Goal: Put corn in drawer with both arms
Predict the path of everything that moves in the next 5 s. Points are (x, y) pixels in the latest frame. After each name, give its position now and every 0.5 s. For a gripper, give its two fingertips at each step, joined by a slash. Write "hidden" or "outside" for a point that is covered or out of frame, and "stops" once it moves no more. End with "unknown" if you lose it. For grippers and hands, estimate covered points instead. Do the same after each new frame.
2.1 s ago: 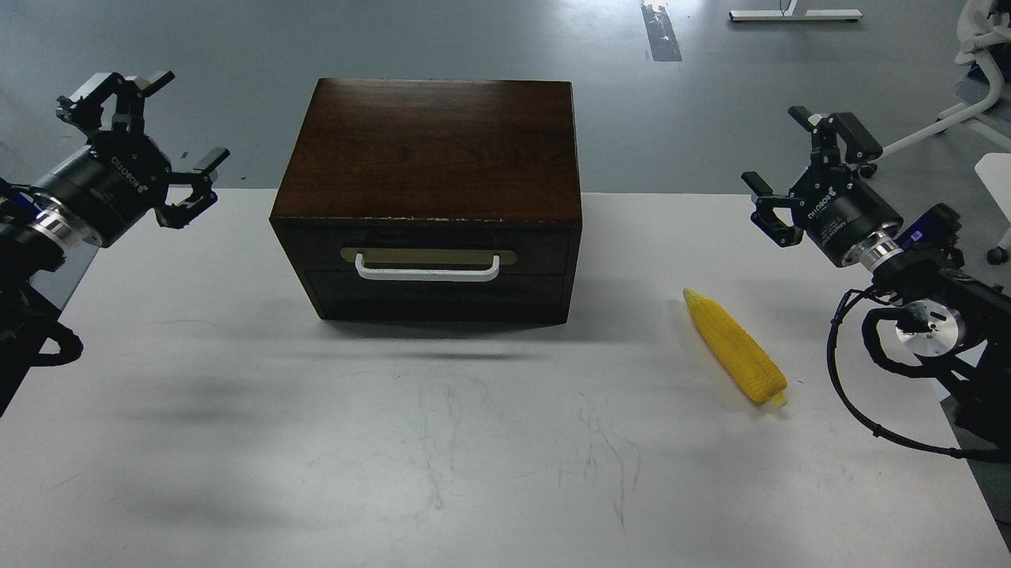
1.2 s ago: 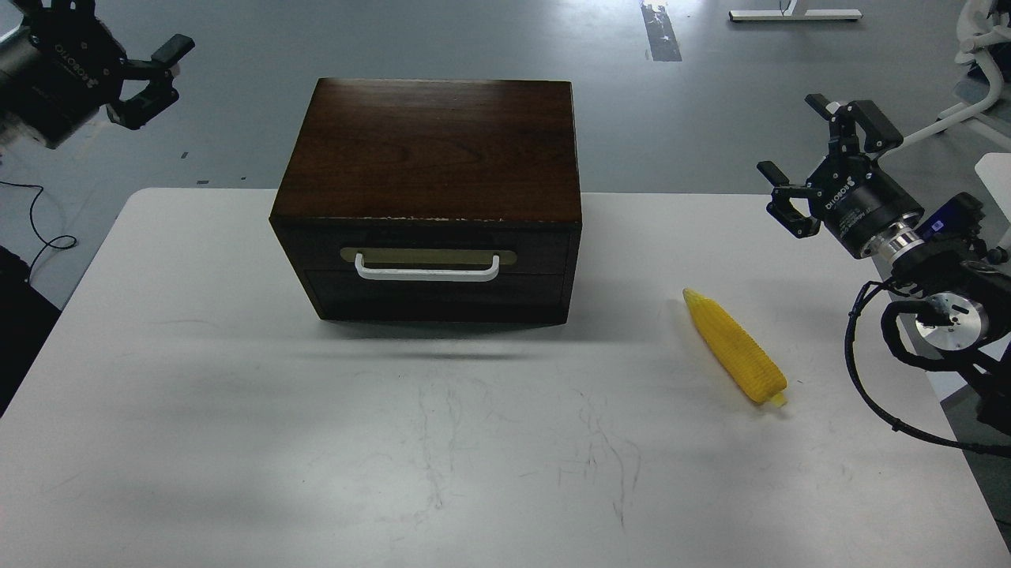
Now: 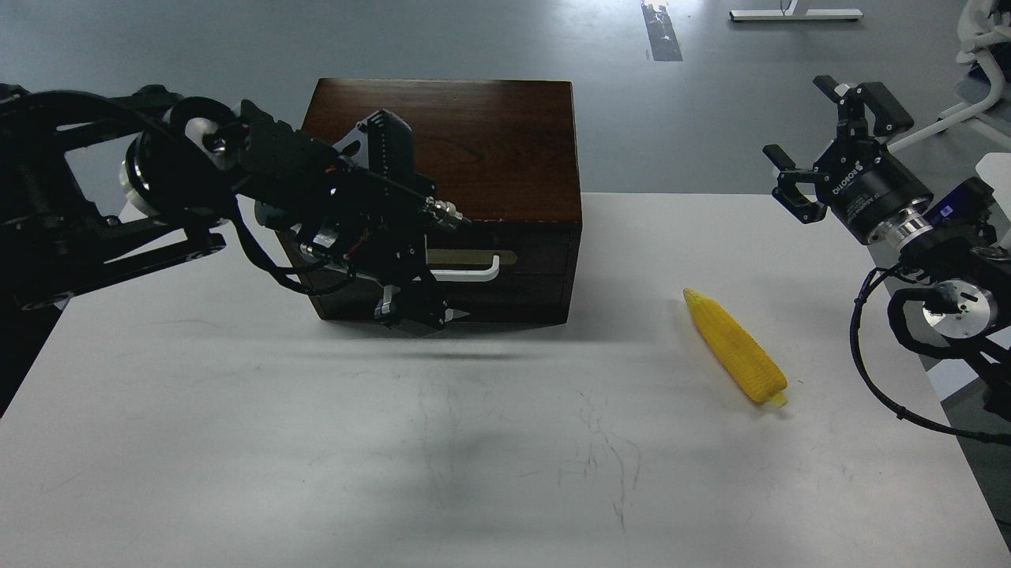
wooden drawer with white handle: (427, 248) (427, 248) (427, 248) (427, 248) (427, 248) (427, 249) (427, 251) (425, 263) (422, 298) stops
robot's left gripper: (466, 301)/(456, 224) (451, 318)/(447, 245) (436, 318)/(432, 247) (427, 330)/(424, 260) (434, 327)/(431, 258) (428, 331)/(426, 262) (438, 350)/(439, 279) (444, 383)/(451, 310) (447, 436)/(463, 358) (451, 438)/(467, 358) (444, 399)/(457, 318)

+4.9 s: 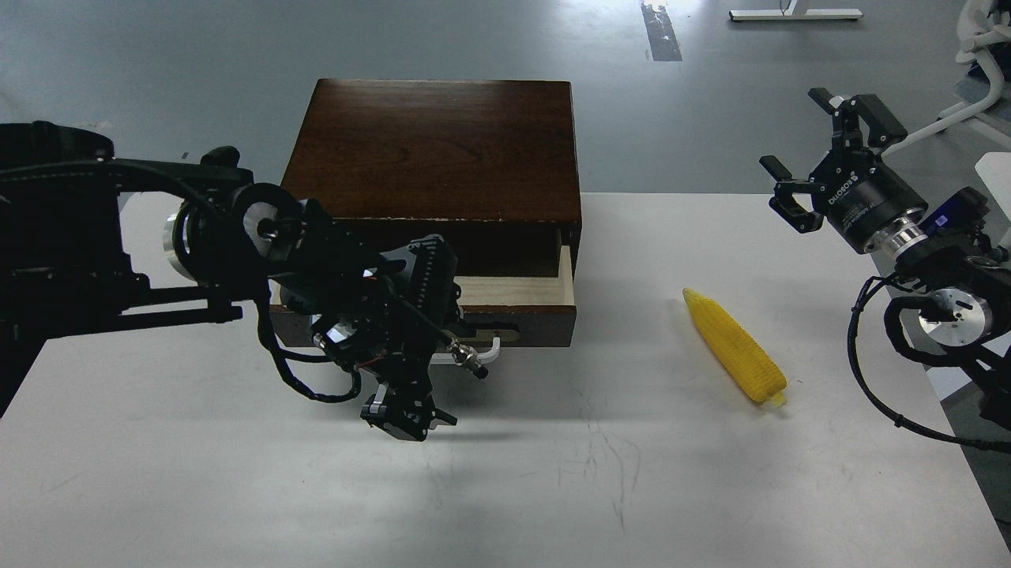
yellow corn cob: (736, 347) (736, 347) (736, 347) (736, 347) (736, 347) (736, 347) (736, 347) (736, 347) (685, 235) (582, 177) (478, 232)
robot's left gripper: (446, 408)/(461, 328) (484, 274)/(460, 195) (347, 16)/(326, 54) (188, 24)/(234, 111) (148, 49)/(211, 124) (124, 51)/(194, 122) (118, 44)/(190, 116) (116, 42)/(188, 114) (115, 40)/(188, 113) (114, 37)/(188, 110) (105, 31)/(180, 105)
robot's right gripper: (815, 93)/(768, 156) (818, 94)/(771, 156) (817, 95)/(770, 158) (800, 114)/(768, 176) (748, 171)/(772, 206) (736, 305)/(783, 285) (729, 358)/(771, 331) (738, 357)/(742, 354) (719, 297)/(722, 295) (561, 150)/(563, 146) (451, 259)/(452, 254)

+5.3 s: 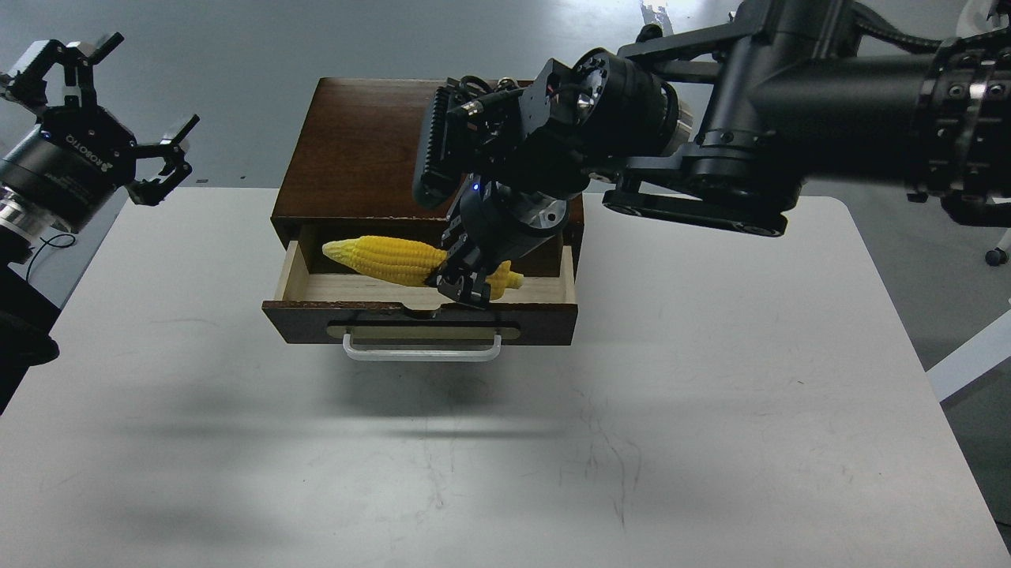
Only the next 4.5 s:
yellow corn cob: (420, 262) (427, 235) (437, 237) (445, 255) (445, 258) (445, 261) (438, 278) (433, 292) stops
robot's left gripper: (104, 30)/(180, 104) (101, 27)/(178, 101) (97, 25)/(175, 100) (98, 25)/(175, 100) (91, 24)/(170, 99) (90, 24)/(169, 99) (90, 24)/(169, 99) (89, 23)/(167, 98) (91, 28)/(168, 103) (106, 53)/(179, 125)
robot's right gripper: (443, 276)/(444, 269) (454, 222)/(454, 215) (455, 254)/(456, 245) (469, 274)/(469, 251) (470, 283)/(470, 249) (470, 286)/(471, 245) (470, 286)/(471, 244) (418, 266)/(427, 217) outside/(533, 8) (723, 31)/(702, 100)

